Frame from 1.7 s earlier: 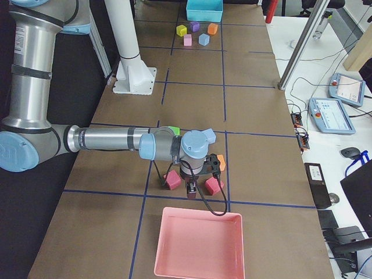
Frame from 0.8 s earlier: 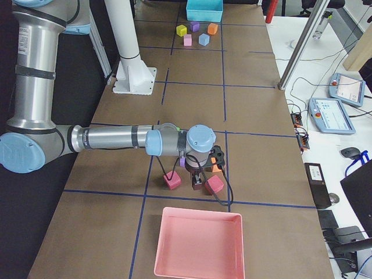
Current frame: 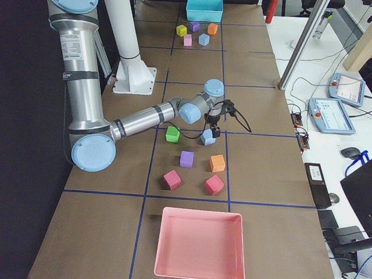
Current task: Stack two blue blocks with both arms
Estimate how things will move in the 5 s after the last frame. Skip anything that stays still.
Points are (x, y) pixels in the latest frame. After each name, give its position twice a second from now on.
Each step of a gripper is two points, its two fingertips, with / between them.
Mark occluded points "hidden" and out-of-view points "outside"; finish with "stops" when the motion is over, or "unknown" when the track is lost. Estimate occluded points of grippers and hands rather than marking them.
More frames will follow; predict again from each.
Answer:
light blue block: (208, 137) (208, 137) (209, 136) (210, 131) (212, 124) (211, 100) (210, 79) stops
robot's right gripper: (208, 123)/(214, 136) (205, 125)/(210, 137) (204, 129)/(210, 140) (206, 132)/(211, 143) (211, 122)/(213, 129) (215, 90)/(214, 96) (211, 76)/(209, 81) (209, 77)/(208, 82) (210, 79)/(209, 84) (215, 67)/(214, 75) (222, 69)/(223, 78)

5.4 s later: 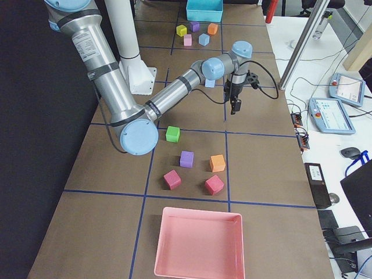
light blue block: (204, 40) (204, 40) (204, 40) (204, 40) (204, 40) (204, 40) (205, 40) (208, 43) (210, 50) (211, 62) (212, 72)
robot's left gripper: outside outside/(213, 4) (217, 15)/(210, 19) (212, 28)/(204, 32) (207, 35)/(200, 39) (205, 38)/(199, 42) (204, 40)/(200, 43) (208, 40)/(205, 43) (210, 52)/(207, 56) (210, 66)/(208, 70) (210, 71)/(208, 76)
robot's right gripper: (227, 101)/(232, 114) (207, 152)/(216, 168) (186, 170)/(193, 189) stops

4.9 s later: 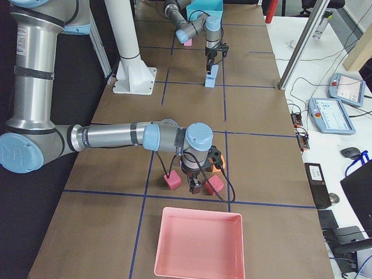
robot's left gripper: (211, 70)/(209, 75) (209, 71)/(207, 78) (213, 63)/(210, 70) (215, 41)/(211, 47) (216, 11)/(210, 16) outside/(205, 4) outside/(203, 1) stops

